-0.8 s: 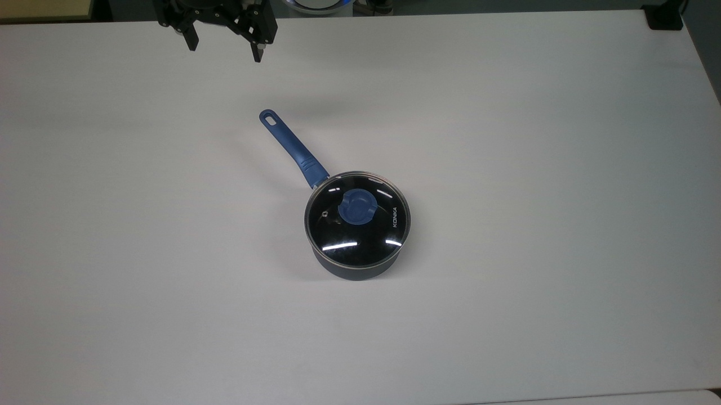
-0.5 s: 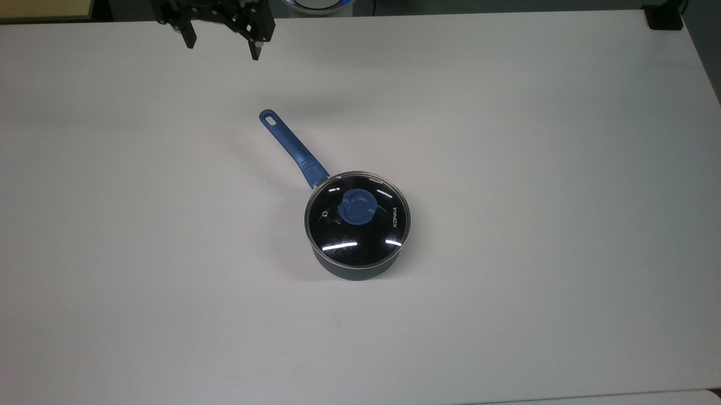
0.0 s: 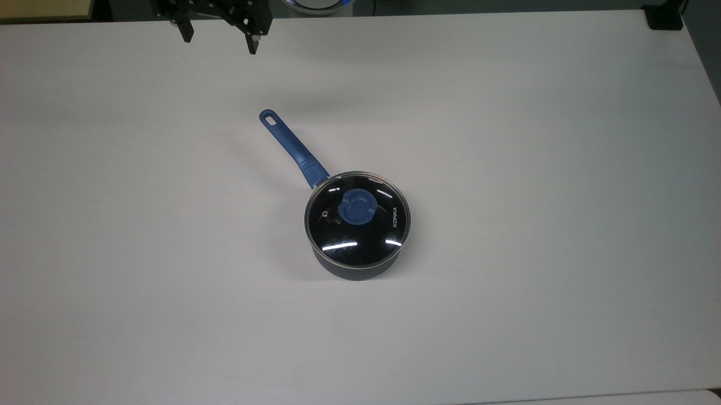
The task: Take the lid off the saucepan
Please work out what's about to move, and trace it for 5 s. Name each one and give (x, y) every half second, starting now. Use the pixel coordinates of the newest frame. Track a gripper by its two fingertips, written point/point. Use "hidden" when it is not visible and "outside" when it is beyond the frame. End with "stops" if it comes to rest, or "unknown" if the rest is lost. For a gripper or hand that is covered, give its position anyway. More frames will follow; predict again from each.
glass lid with blue knob: (357, 218) (357, 218) (357, 218) (357, 218) (357, 218) (357, 218) (358, 219) (345, 216) (269, 205) (184, 197) (133, 199)
black robot gripper: (187, 42)/(252, 53) (189, 43)/(254, 54) (237, 91)/(303, 97) (289, 152)/(351, 161) (314, 193)/(376, 202) (328, 212)/(390, 223) (336, 210)/(381, 219) (325, 204)/(364, 212) (247, 191)/(282, 204) (158, 184)/(188, 200) (107, 188)/(132, 204)

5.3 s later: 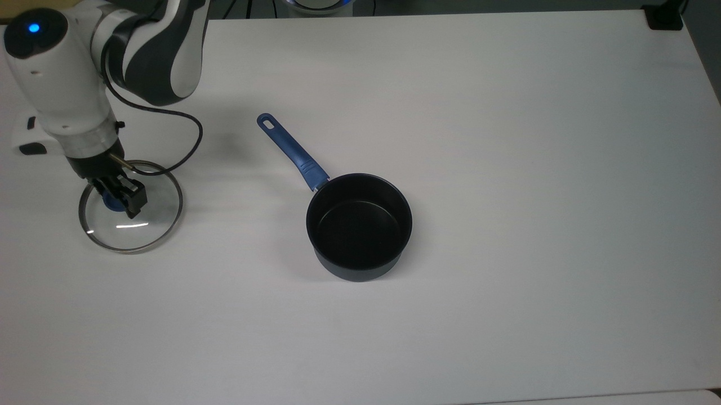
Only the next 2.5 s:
black robot gripper: (105, 197)/(130, 213) (108, 198)/(134, 214) (104, 191)/(145, 216) (103, 172)/(150, 196) (153, 93)/(214, 111) (212, 45)/(279, 56)

